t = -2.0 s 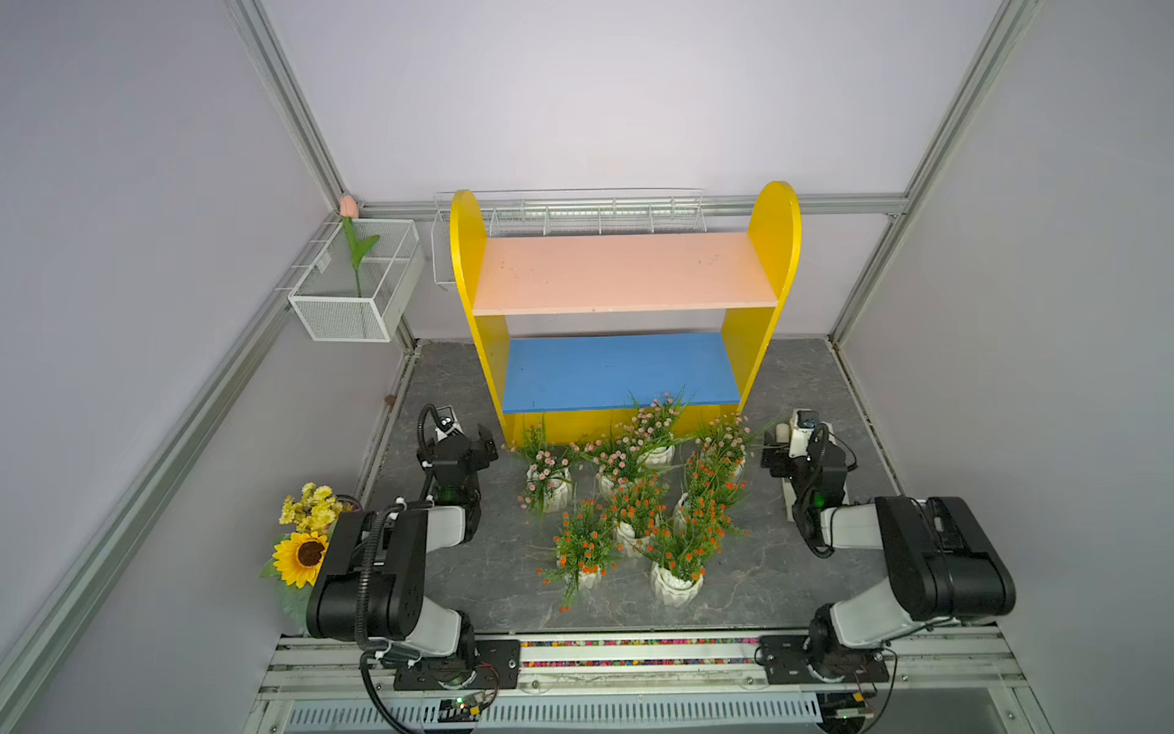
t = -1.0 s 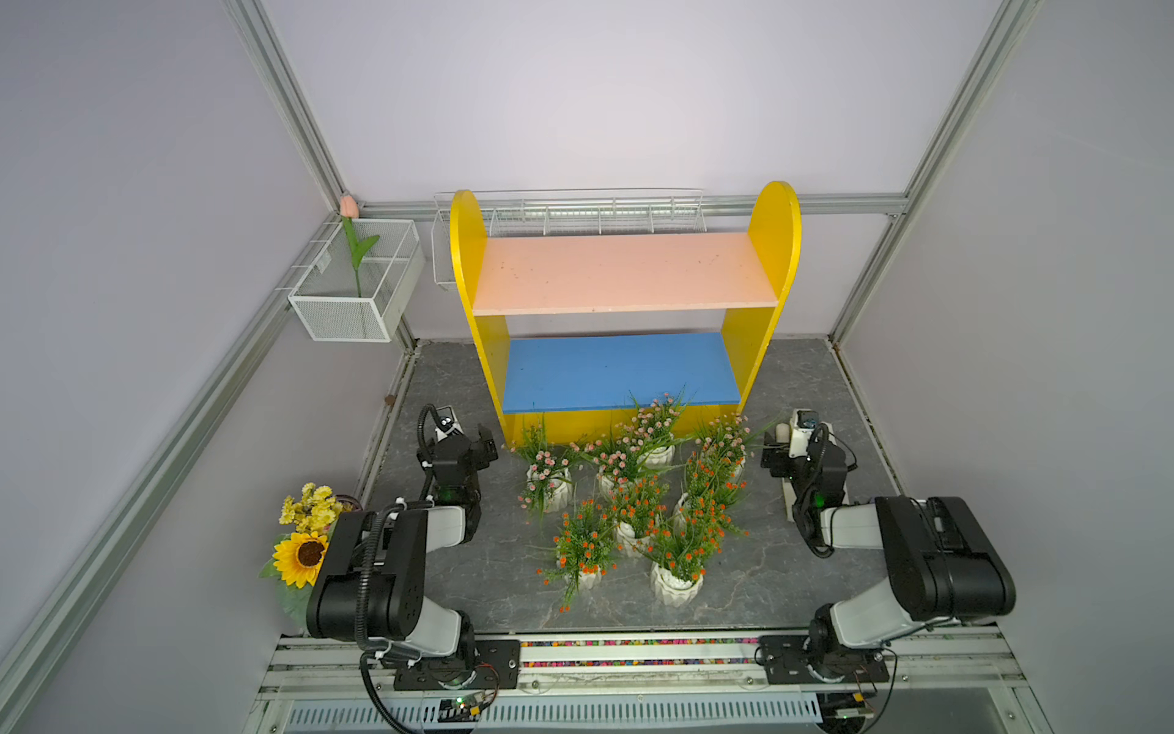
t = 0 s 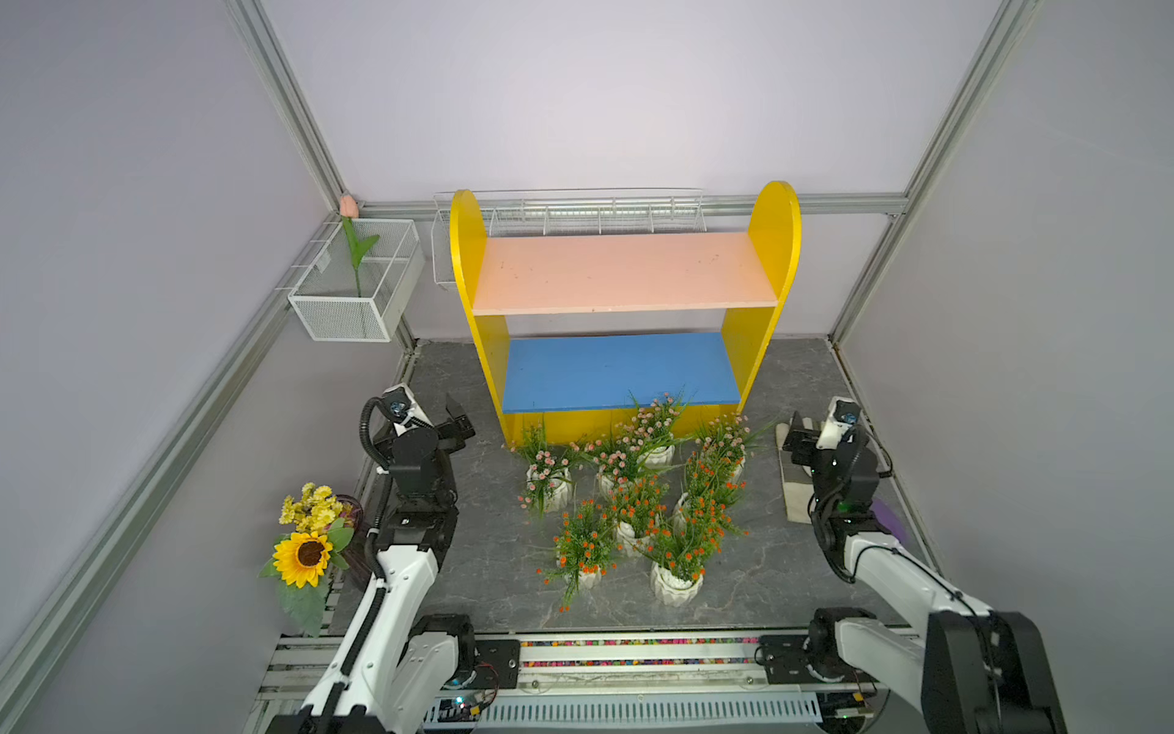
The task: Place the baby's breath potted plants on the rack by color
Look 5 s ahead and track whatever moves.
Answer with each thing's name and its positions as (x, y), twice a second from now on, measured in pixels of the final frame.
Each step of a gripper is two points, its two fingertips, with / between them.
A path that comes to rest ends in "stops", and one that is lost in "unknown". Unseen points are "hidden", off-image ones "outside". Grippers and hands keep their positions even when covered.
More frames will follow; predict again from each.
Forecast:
orange baby's breath in white pot: (704, 499) (704, 499) (704, 499) (704, 499) (704, 499) (704, 499) (705, 499) (708, 498) (711, 497) (725, 495) (732, 472)
robot's left gripper: (396, 419)/(448, 397) (413, 410)/(466, 395) (428, 405)/(480, 395) (455, 404)/(502, 399) (498, 406)/(544, 414) (527, 408)/(570, 422) (538, 409)/(582, 427) (545, 412)/(588, 431) (551, 414)/(594, 436) (560, 417)/(602, 441) (583, 424)/(623, 455)
robot's right gripper: (796, 413)/(841, 421) (785, 416)/(832, 427) (766, 483)/(808, 499) (740, 518)/(771, 525) (727, 516)/(752, 520) (720, 510)/(739, 513) (715, 511)/(728, 512) (714, 508)/(721, 508) (726, 510)/(731, 510) (743, 505)/(748, 505) (751, 484)/(756, 484)

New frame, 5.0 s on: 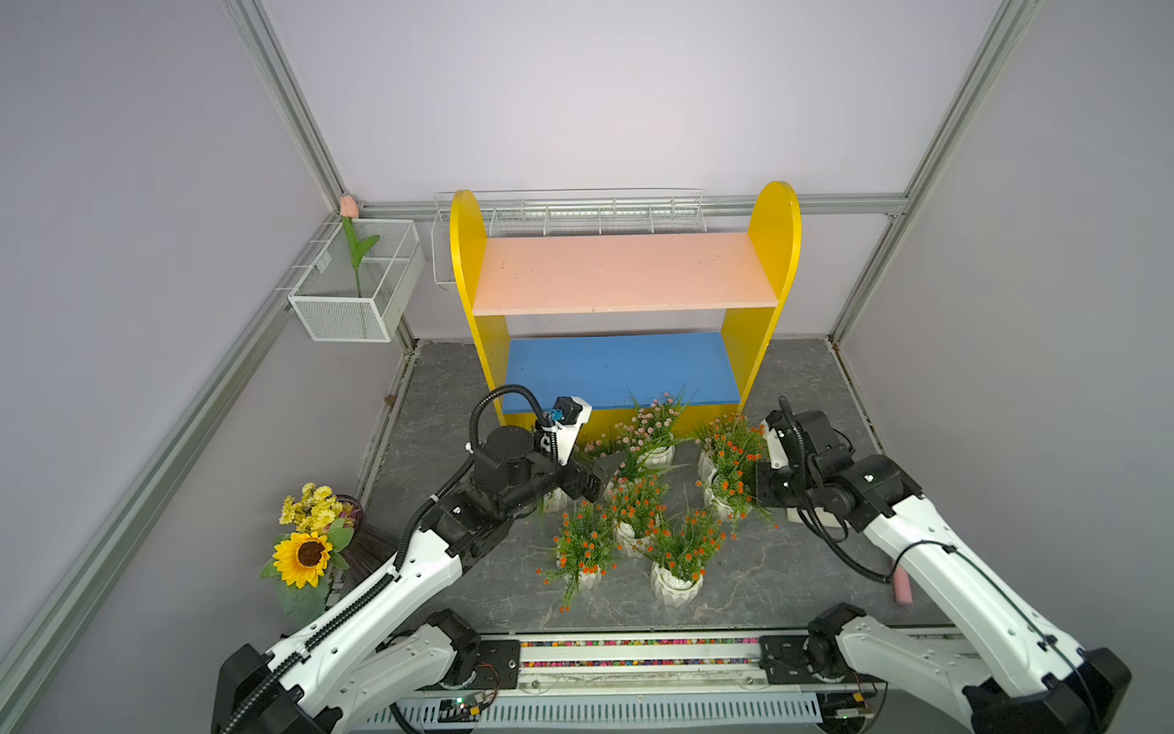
orange baby's breath in white pot: (732, 472) (732, 439) (719, 422) (712, 418) (708, 416) (705, 415) (702, 414) (700, 413) (698, 413) stops
robot's left gripper: (583, 424)/(623, 455) (607, 426)/(646, 463) (639, 436)/(676, 474) (665, 427)/(702, 468) (674, 425)/(710, 467) (673, 427)/(710, 467) (669, 426)/(707, 465) stops
robot's right gripper: (751, 484)/(756, 484) (751, 445)/(756, 445) (734, 431)/(738, 431) (725, 428)/(730, 428) (720, 428)/(724, 428) (716, 429)/(721, 429) (712, 428)/(716, 428) (709, 427)/(713, 427) stops

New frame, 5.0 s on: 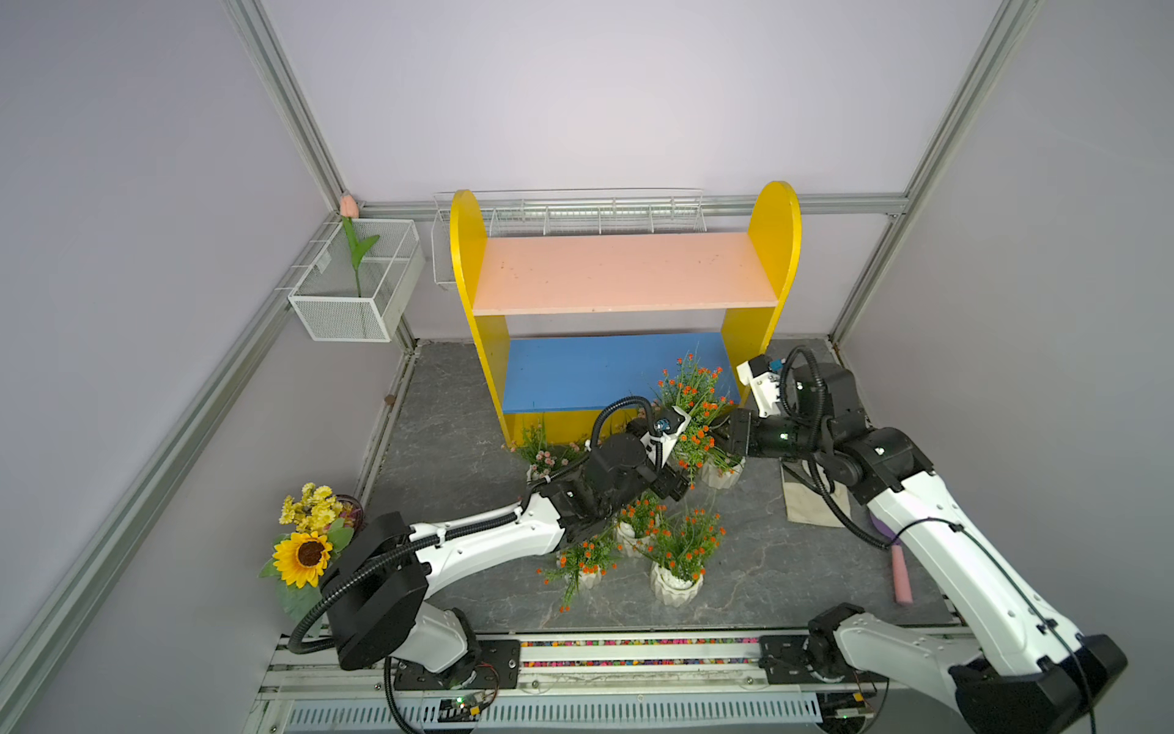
orange baby's breath in white pot: (690, 415) (682, 413) (660, 382) (605, 319) (569, 262) (537, 217) (524, 220) (517, 224) stops
robot's left gripper: (666, 424)/(704, 457) (658, 421)/(697, 453) (636, 392)/(682, 424) (578, 331)/(634, 357) (541, 284)/(598, 300) (508, 248)/(565, 256) (507, 256)/(560, 258) (498, 258)/(551, 256) (496, 259)/(549, 255) (491, 256)/(549, 251) (491, 265)/(549, 261)
robot's right gripper: (701, 428)/(712, 430) (718, 423)/(733, 426) (735, 437)/(751, 442) (735, 450)/(750, 454) (736, 459)/(752, 463) (738, 464)/(754, 468) (740, 472)/(757, 476) stops

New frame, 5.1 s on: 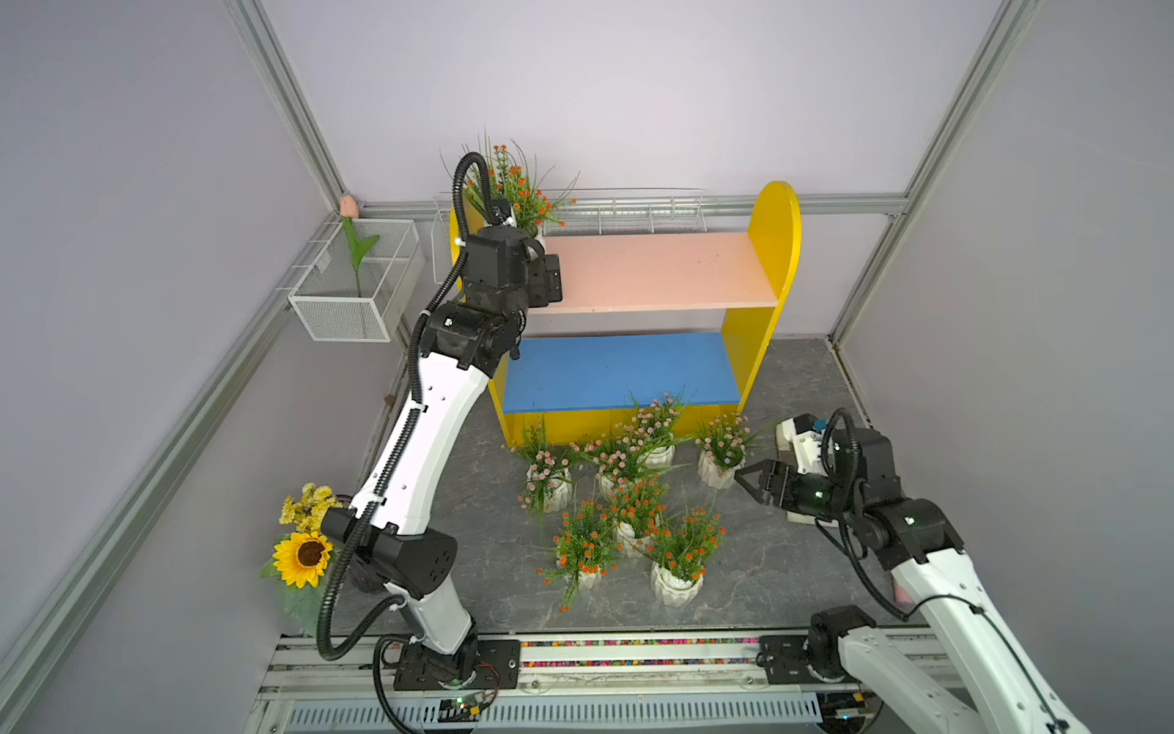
orange baby's breath in white pot: (681, 556) (681, 556) (681, 556) (681, 556) (681, 556) (681, 556) (681, 556) (680, 556) (681, 556) (699, 544) (717, 506)
robot's left gripper: (490, 267)/(548, 263) (507, 299)/(568, 300) (530, 365)/(585, 375) (551, 407)/(599, 422) (548, 404)/(596, 420) (546, 404)/(594, 420) (542, 403)/(592, 419) (541, 405)/(590, 421) (539, 405)/(588, 421) (545, 407)/(593, 425) (574, 407)/(618, 434)
robot's right gripper: (736, 475)/(760, 482) (735, 475)/(760, 482) (743, 497)/(764, 503) (727, 520)/(745, 523) (716, 546)/(731, 545) (705, 563)/(718, 560) (700, 561)/(712, 557) (693, 564)/(705, 560) (693, 561)/(700, 559) (719, 551)/(724, 550) (739, 513)/(744, 512)

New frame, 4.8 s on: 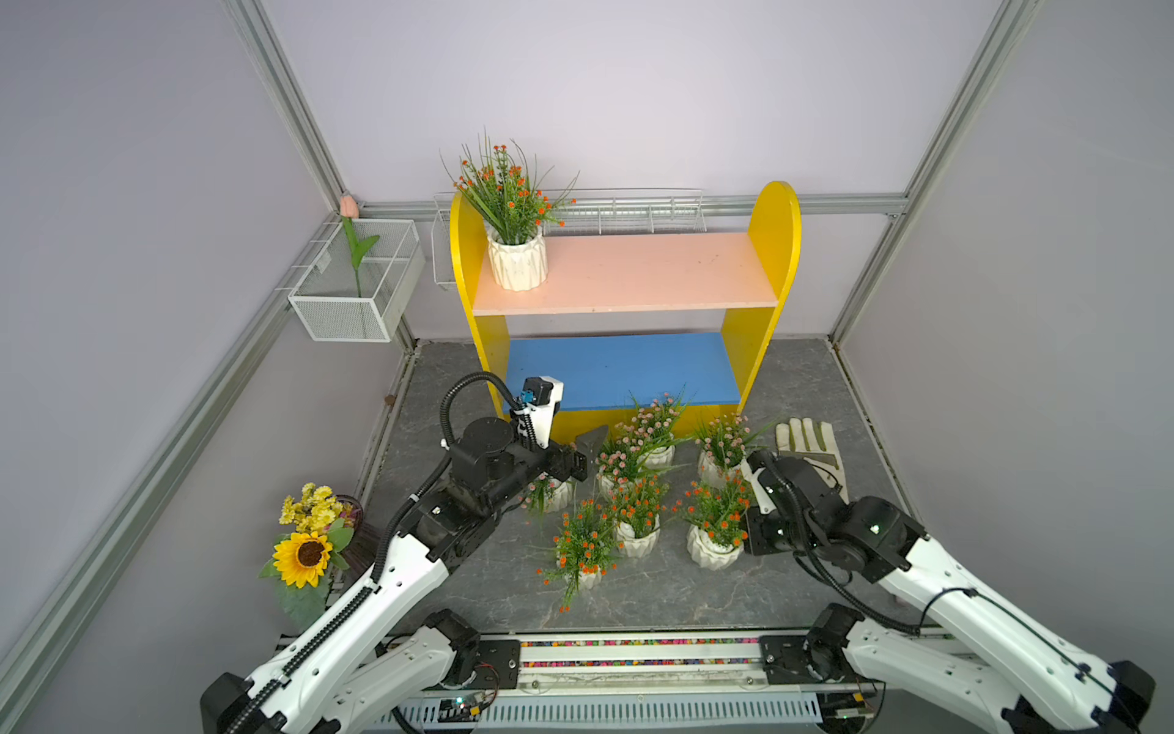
orange baby's breath in white pot: (717, 523) (715, 472) (714, 451) (714, 438) (714, 434) (713, 431) (710, 430) (706, 431) (707, 400) (684, 335) (655, 263)
robot's left gripper: (560, 406)/(605, 429) (603, 420)/(643, 456) (633, 437)/(667, 483) (660, 432)/(694, 480) (684, 432)/(717, 481) (689, 429)/(724, 477) (691, 429)/(724, 474) (686, 434)/(719, 476) (679, 411)/(716, 453) (638, 339)/(686, 372) (618, 278)/(671, 300)
robot's right gripper: (736, 526)/(741, 525) (736, 478)/(741, 477) (735, 443)/(739, 443) (729, 438)/(734, 438) (726, 439)/(731, 438) (728, 437)/(732, 437) (723, 437)/(727, 437) (718, 435)/(728, 434) (739, 441)/(752, 441) (747, 475)/(764, 475) (751, 485)/(769, 486)

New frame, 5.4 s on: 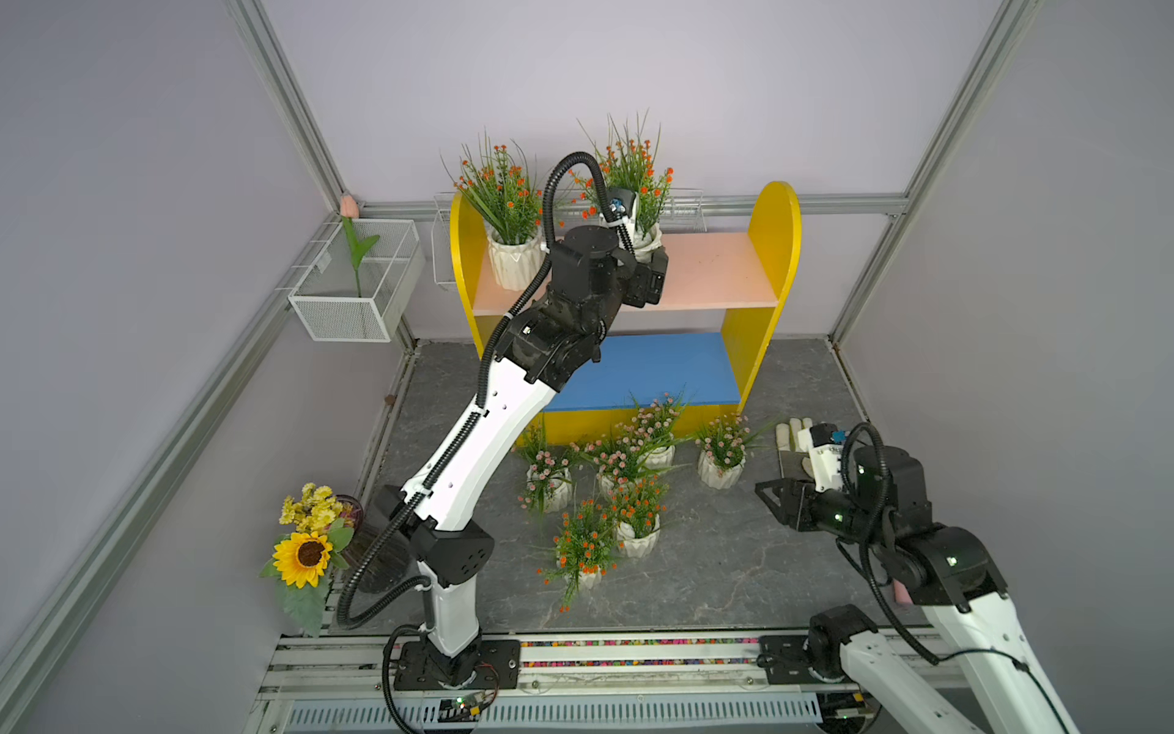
orange baby's breath in white pot: (631, 206) (589, 213) (583, 220) stops
robot's left gripper: (605, 238)/(661, 251) (568, 241)/(622, 245) (567, 247)/(620, 249) (565, 247)/(618, 248) (563, 246)/(620, 247) (559, 249)/(617, 248) (552, 286)/(613, 290) (542, 344)/(600, 351) (554, 385)/(606, 395) stops
robot's right gripper: (756, 487)/(774, 488) (760, 496)/(779, 496) (759, 501)/(779, 502) (757, 502)/(782, 503) (754, 503)/(784, 505) (753, 503)/(786, 505) (747, 498)/(780, 501) (726, 508)/(752, 508) (692, 520)/(713, 517) (669, 515)/(686, 511) (654, 518)/(668, 513)

